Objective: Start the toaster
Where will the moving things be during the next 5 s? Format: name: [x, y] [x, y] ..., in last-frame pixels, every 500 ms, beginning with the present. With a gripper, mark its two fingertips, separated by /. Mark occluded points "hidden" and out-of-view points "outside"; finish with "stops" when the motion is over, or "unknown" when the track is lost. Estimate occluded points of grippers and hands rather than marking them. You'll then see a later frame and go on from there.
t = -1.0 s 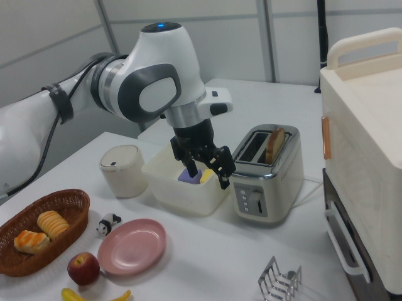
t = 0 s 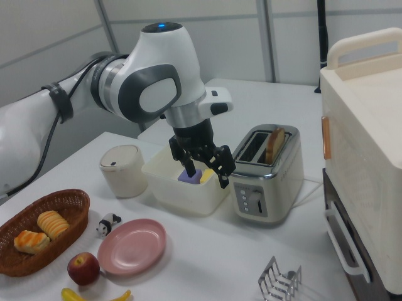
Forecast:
toaster lever: [254, 197] [254, 197] [254, 197] [254, 197] [254, 197] [254, 197] [254, 197] [254, 198] [254, 199] [255, 207] [256, 214]
slice of bread: [275, 147] [275, 147] [275, 147] [275, 147] [275, 147] [275, 147] [275, 147] [275, 147] [275, 148] [274, 154] [274, 158]
gripper: [225, 186]/[195, 176] [226, 187]/[197, 177] [219, 189]/[210, 185] [216, 188]/[216, 188] [231, 186]/[231, 186] [244, 186]/[244, 186] [251, 189]/[251, 189] [256, 192]/[255, 192] [256, 197]/[256, 197] [256, 204]/[255, 203] [257, 215]/[257, 215]

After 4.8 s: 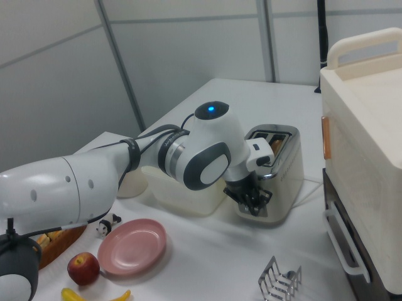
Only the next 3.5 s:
toaster lever: [256, 213] [256, 214] [256, 216] [255, 208] [255, 200] stops
slice of bread: [274, 158] [274, 159] [274, 160] [274, 155] [275, 149] stops
gripper: [256, 213]/[256, 213] [258, 216]/[258, 216] [258, 216]/[258, 215] [259, 208]/[259, 208] [255, 196]/[254, 196] [244, 190]/[232, 187] [233, 192]/[205, 185] [234, 192]/[200, 185]

